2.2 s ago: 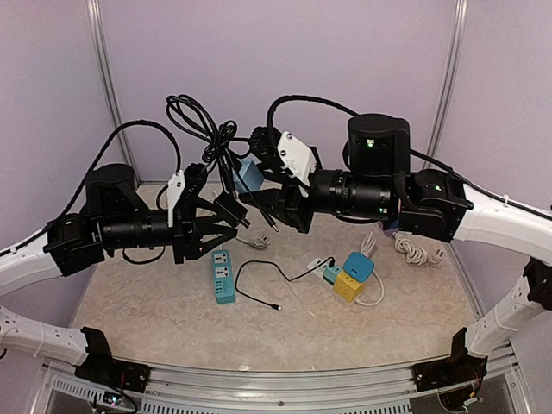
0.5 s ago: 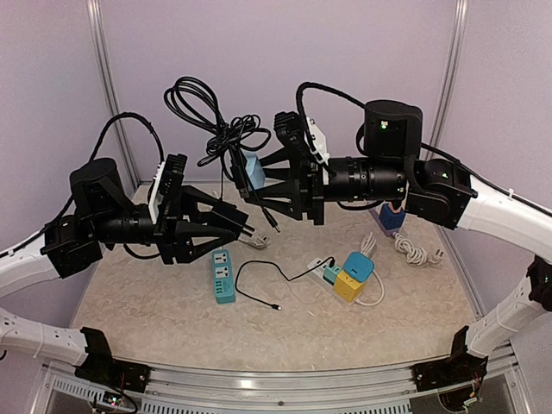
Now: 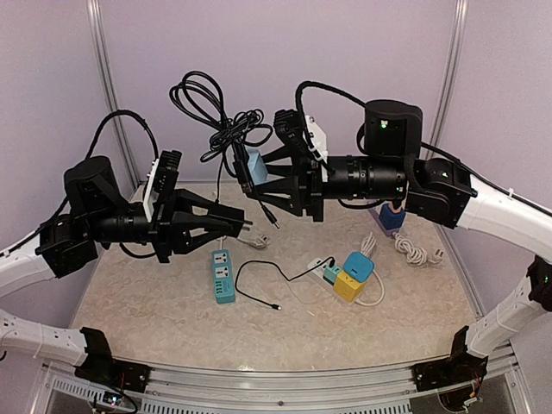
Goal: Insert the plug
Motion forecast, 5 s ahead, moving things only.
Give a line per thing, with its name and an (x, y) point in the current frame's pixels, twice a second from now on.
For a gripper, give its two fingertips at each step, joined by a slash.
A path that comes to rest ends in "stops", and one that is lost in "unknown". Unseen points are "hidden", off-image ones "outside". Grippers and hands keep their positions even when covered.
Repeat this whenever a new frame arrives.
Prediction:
black power adapter: (225, 219) (132, 130) (117, 146) (148, 244) (169, 273) stops
light blue charger with black cable: (255, 167) (260, 220) (266, 217) (270, 200) (267, 200) (250, 194) (239, 197) (233, 200) (234, 201) (239, 200) (242, 199)
robot's left gripper: (230, 214)/(230, 224) (138, 123)/(139, 132) (116, 144)/(124, 144) (147, 244)/(152, 240) (148, 232)/(173, 217) (197, 163)/(219, 164) (235, 183)/(249, 189) (238, 188)/(244, 191) (201, 170)/(219, 195) (190, 171)/(202, 219) (226, 179)/(234, 216)
robot's right gripper: (249, 187)/(253, 166) (257, 231)/(265, 217) (262, 231)/(271, 218) (265, 213)/(275, 201) (260, 213)/(271, 201) (241, 205)/(255, 195) (230, 209)/(244, 196) (226, 211)/(240, 198) (223, 218)/(232, 201) (243, 214)/(240, 196) (246, 220)/(240, 202)

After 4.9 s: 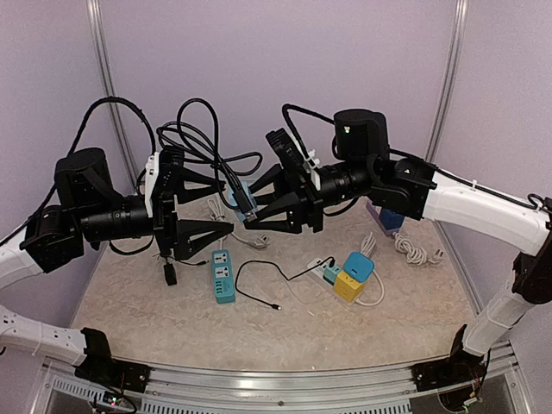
light blue charger with black cable: (242, 200) (244, 195) (244, 191) (243, 189) (242, 184) (243, 178) (243, 177) (232, 181) (200, 190) (170, 199) (176, 227)
teal power strip: (223, 276) (223, 276) (223, 276) (223, 276) (223, 276) (223, 276) (223, 276) (223, 276) (223, 276) (223, 276) (231, 285)
robot's left gripper: (223, 185)/(232, 225) (237, 181)/(244, 210) (243, 185)/(248, 206) (241, 183)/(246, 203) (228, 171)/(232, 212) (245, 162)/(251, 188) (247, 161)/(252, 181) (227, 159)/(235, 175) (198, 192)/(210, 198) (160, 197)/(173, 198) (162, 212)/(174, 213)
robot's right gripper: (246, 220)/(240, 202) (245, 218)/(240, 200) (246, 216)/(240, 198) (246, 215)/(240, 197) (244, 209)/(238, 191) (246, 200)/(239, 181) (247, 197)/(241, 179) (246, 213)/(241, 175) (248, 217)/(265, 197) (209, 278)/(237, 264) (220, 288)/(234, 280)

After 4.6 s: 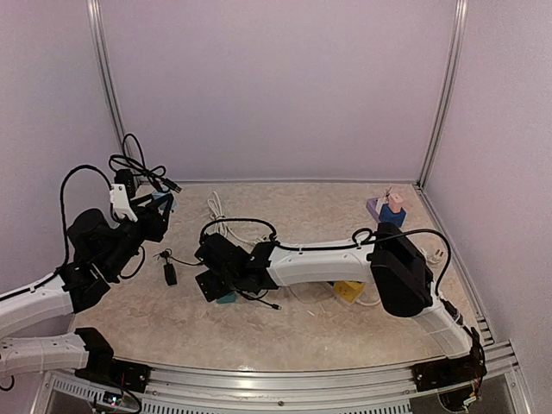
light blue charger with black cable: (164, 201) (179, 233) (202, 259) (232, 273) (246, 279) (244, 278) (243, 280) (248, 280) hidden hidden hidden
teal power strip: (223, 276) (233, 288) (242, 299) (247, 305) stops
robot's left gripper: (156, 195)/(169, 196) (165, 216)/(177, 217) (198, 255)/(211, 260) (230, 272)/(242, 281) (244, 274)/(256, 285) (241, 269)/(254, 281) (238, 271)/(250, 283) (222, 267)/(253, 297) (154, 262)/(191, 263) (132, 262)/(162, 251) (133, 264)/(165, 254)
robot's right gripper: (206, 283)/(234, 269) (225, 293)/(238, 284) (248, 316)/(260, 301) (250, 297)/(267, 277) (246, 259)/(263, 250) (236, 276)/(255, 265) (238, 277)/(245, 273) (245, 276)/(252, 271) (235, 280)/(242, 274) (231, 279)/(237, 273) (233, 283)/(239, 278)

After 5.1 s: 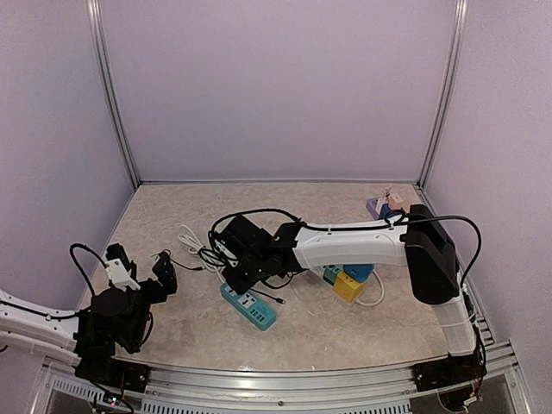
black power adapter: (170, 274) (170, 274) (170, 274) (170, 274) (170, 274) (170, 274) hidden hidden (179, 248) (183, 234) (190, 208)
teal power strip: (248, 305) (242, 302) (242, 298) (251, 282) stops
robot's left gripper: (134, 263)/(167, 255) (136, 262)/(168, 255) (145, 251)/(175, 241) (149, 248)/(177, 237) (150, 253)/(178, 242) (157, 265)/(183, 256) (170, 263)/(186, 257) (173, 264)/(186, 260) (176, 261)/(183, 259) (156, 219)/(162, 217) (195, 204)/(204, 208)
robot's right gripper: (231, 283)/(238, 278) (230, 281)/(237, 277) (234, 273)/(242, 270) (245, 257)/(253, 255) (245, 267)/(276, 254) (251, 256)/(284, 240) (265, 264)/(299, 245) (267, 265)/(299, 244) (266, 267)/(297, 244) (255, 310)/(265, 258) (234, 252)/(235, 191)

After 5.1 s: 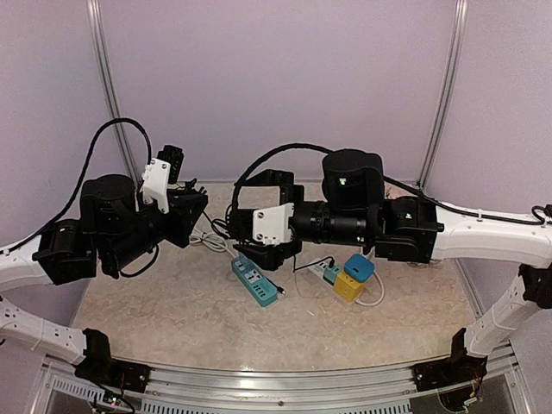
black power adapter: (191, 204) (215, 157) (233, 126) (242, 139) (246, 165) (247, 169) (249, 175) (249, 179) (250, 179) (253, 179) (257, 192)
robot's left gripper: (195, 195)/(204, 198) (216, 153)/(223, 153) (242, 117)/(247, 114) (249, 130)/(255, 130) (252, 157)/(257, 159) (255, 161)/(259, 164) (256, 169)/(260, 171) (256, 175)/(259, 177) (244, 169)/(262, 182) (198, 141)/(224, 175) (208, 200)/(216, 245)
robot's right gripper: (236, 245)/(238, 185) (250, 180)/(265, 137) (242, 169)/(263, 141) (280, 176)/(284, 132) (267, 180)/(263, 130) (256, 188)/(248, 144) (248, 187)/(242, 159) (248, 186)/(244, 171) (244, 192)/(241, 176) (256, 186)/(256, 172) (261, 200)/(259, 191)

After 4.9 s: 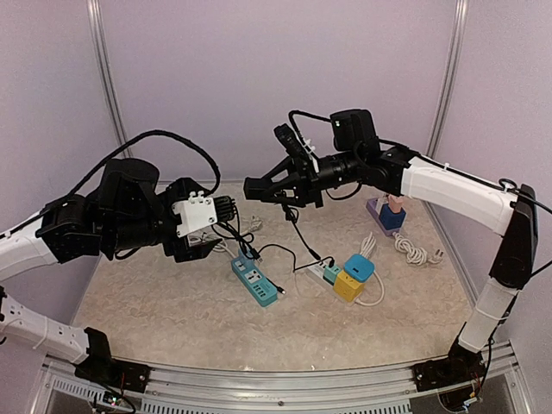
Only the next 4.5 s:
black power adapter: (258, 189) (250, 211) (243, 214) (244, 221) (239, 180) (215, 165) (222, 163) (228, 169) (228, 174) (230, 175)
robot's left gripper: (210, 194)/(220, 239) (226, 197)/(226, 237) (238, 204)/(238, 226) (239, 216)/(238, 226) (229, 181)/(234, 190) (209, 169)/(217, 171) (216, 164)/(224, 164) (222, 174)/(229, 176) (221, 178)/(229, 180) (226, 176)/(234, 178)
robot's right gripper: (261, 196)/(260, 187) (254, 217)/(251, 208) (248, 221)/(244, 212) (249, 228)/(246, 221) (252, 235)/(248, 201) (238, 210)/(259, 164) (223, 188)/(234, 135) (233, 200)/(227, 162) (236, 196)/(229, 166) (231, 180)/(229, 163)

